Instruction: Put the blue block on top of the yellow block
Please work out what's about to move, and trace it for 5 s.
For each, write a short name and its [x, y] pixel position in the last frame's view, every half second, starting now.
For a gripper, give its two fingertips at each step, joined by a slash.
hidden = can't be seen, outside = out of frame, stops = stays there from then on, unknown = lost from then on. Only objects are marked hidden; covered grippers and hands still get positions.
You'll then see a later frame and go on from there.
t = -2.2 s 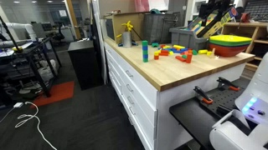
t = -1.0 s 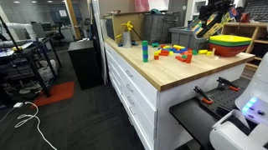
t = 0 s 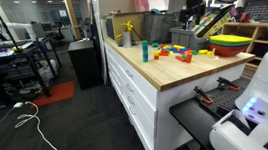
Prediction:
gripper: [196, 25]/[185, 29] [188, 26]/[176, 30] [183, 25]/[172, 28] [182, 24]/[171, 27] [183, 31]/[171, 34] [180, 38]/[168, 40] [179, 42]/[167, 43] [183, 43]/[171, 43] [185, 45]/[173, 45] [182, 46]/[171, 46] [181, 46]/[170, 46]

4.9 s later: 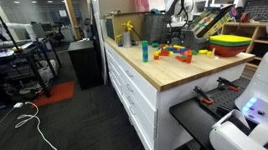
gripper: [181, 46]/[170, 46] [180, 47]/[170, 47] [179, 48]/[169, 48] [177, 48]/[172, 48] [176, 49]/[176, 49] [178, 49]/[174, 49] [181, 48]/[171, 48] [179, 49]/[168, 49] [180, 48]/[170, 48] [180, 50]/[170, 49] [177, 51]/[171, 50]

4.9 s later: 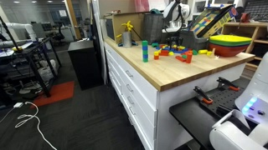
blue block: [173, 50] [173, 49] [172, 48] [171, 46] [169, 45] [166, 45] [164, 44] [161, 43] [159, 44] [158, 46] [158, 47]
gripper: [177, 51]/[171, 50] [175, 50]/[172, 50] [175, 49]/[171, 49] [173, 46]/[169, 47] [172, 45]/[168, 45] [168, 45]/[164, 45] [166, 45]/[161, 45] [163, 44]/[159, 44] [161, 44]/[157, 45] [160, 46]/[157, 47] [160, 47]/[156, 48]

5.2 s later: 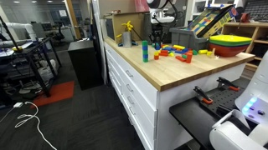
gripper: [160, 48]/[156, 48] [159, 50]/[155, 50] [159, 50]/[155, 51] [159, 50]/[155, 51] [162, 48]/[152, 49] [162, 44]/[151, 45] [166, 38]/[154, 39] [172, 33]/[161, 35] [180, 31]/[169, 34] [184, 27]/[174, 30] [186, 22]/[177, 24]

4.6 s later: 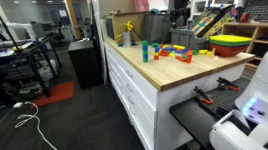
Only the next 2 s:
gripper: [184, 26]/[175, 29] [187, 21]/[177, 23] [188, 17]/[179, 19] stops

